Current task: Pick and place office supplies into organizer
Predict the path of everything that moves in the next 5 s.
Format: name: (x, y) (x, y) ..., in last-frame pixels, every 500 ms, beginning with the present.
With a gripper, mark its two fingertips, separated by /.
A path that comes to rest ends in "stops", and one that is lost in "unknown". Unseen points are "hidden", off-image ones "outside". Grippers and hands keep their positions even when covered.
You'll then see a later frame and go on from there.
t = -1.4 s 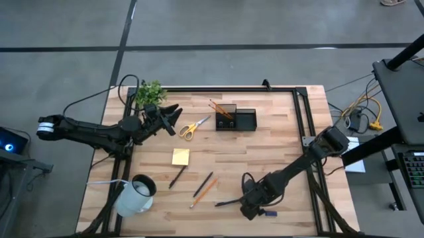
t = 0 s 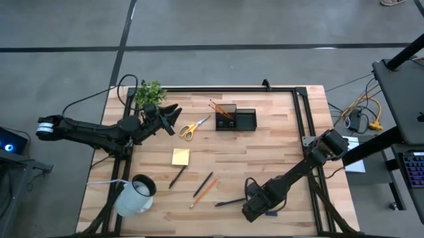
robot's right gripper: (256, 210)/(261, 206) (260, 207)/(260, 206) (258, 208)/(258, 208) (257, 209)/(257, 209) (258, 209)/(258, 208) (257, 210)/(259, 208) (252, 207)/(256, 199) (262, 218)/(260, 207) stops

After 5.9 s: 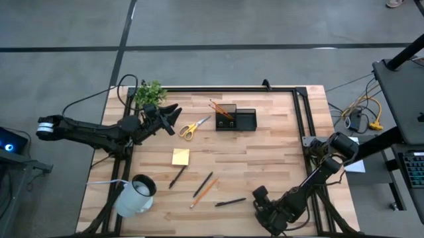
robot's right gripper: (261, 213)/(257, 207) (259, 213)/(258, 211) (259, 211)/(259, 210) (258, 211)/(258, 210) (254, 208)/(254, 207) (248, 195)/(247, 193) (243, 175)/(242, 174) (235, 155)/(234, 154) (225, 138)/(225, 137) (222, 132)/(222, 131) (224, 128)/(224, 127)

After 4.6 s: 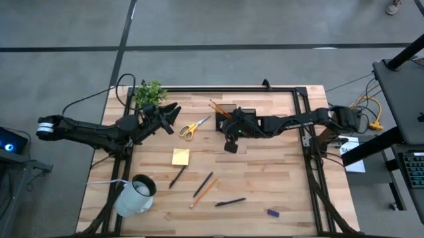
robot's right gripper: (222, 131)/(222, 130) (224, 127)/(224, 126) (226, 128)/(226, 127) (225, 129)/(225, 128) (224, 127)/(224, 126) (224, 126)/(224, 125) (223, 125)/(223, 124) (223, 124)/(224, 122) (222, 123)/(223, 120) (219, 133)/(220, 130) (218, 137)/(219, 133)

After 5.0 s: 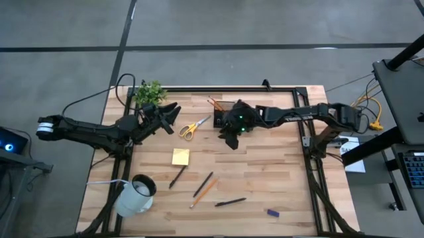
robot's right gripper: (218, 137)/(219, 133) (225, 146)/(225, 142) (231, 163)/(231, 158) (241, 184)/(241, 179) (255, 198)/(254, 193) (268, 209)/(268, 203) (275, 224)/(277, 214) (272, 221)/(274, 212) (271, 219)/(272, 210) stops

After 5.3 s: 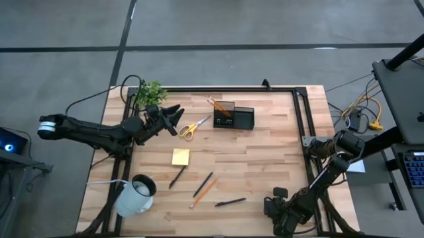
robot's right gripper: (272, 218)/(272, 210) (273, 217)/(273, 212) (274, 216)/(274, 213) (273, 217)/(273, 214) (273, 218)/(272, 216) (267, 214)/(267, 211) (256, 202)/(256, 200) (245, 184)/(245, 182) (233, 167)/(233, 164) (225, 146)/(225, 144) (221, 126)/(221, 124)

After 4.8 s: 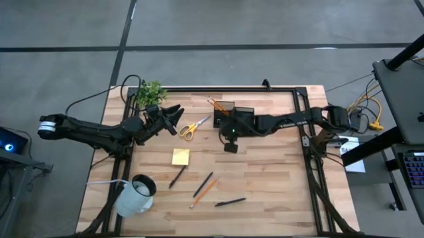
robot's right gripper: (222, 133)/(222, 131) (220, 120)/(220, 118) (221, 120)/(222, 118) (221, 120)/(222, 119) (223, 119)/(223, 118) (223, 119)/(223, 117) (223, 119)/(223, 116) (223, 120)/(223, 115) (222, 120)/(224, 115) (220, 118)/(221, 114) (215, 119)/(217, 115)

